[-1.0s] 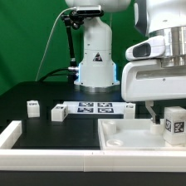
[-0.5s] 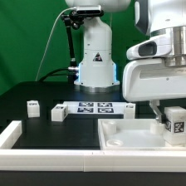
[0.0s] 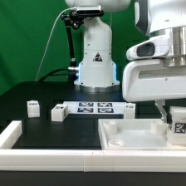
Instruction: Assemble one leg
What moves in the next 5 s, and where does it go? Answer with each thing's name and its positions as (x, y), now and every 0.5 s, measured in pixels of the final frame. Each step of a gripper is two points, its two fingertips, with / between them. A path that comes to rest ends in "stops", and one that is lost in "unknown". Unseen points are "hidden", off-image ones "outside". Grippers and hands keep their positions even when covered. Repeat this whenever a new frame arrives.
white table leg with markers: (178, 126) (178, 126) (177, 127) (176, 127) (176, 127) (176, 127) (177, 127) (175, 127) stops
gripper: (171, 123)/outside (170, 122)/(184, 123) (175, 123)/(184, 124) (176, 122)/(182, 124) (168, 122)/outside (161, 122)/outside (167, 123)/outside (168, 123)/(184, 124) (166, 124)/(181, 124) (170, 123)/(178, 124) (171, 122)/(173, 124)

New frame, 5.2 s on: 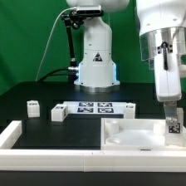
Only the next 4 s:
gripper: (172, 122)/(172, 124) (171, 122)/(173, 125) (164, 122)/outside (161, 122)/outside (165, 123)/outside (166, 123)/(182, 124) (167, 123)/(179, 124) (176, 122)/(178, 124) (172, 123)/(167, 125)

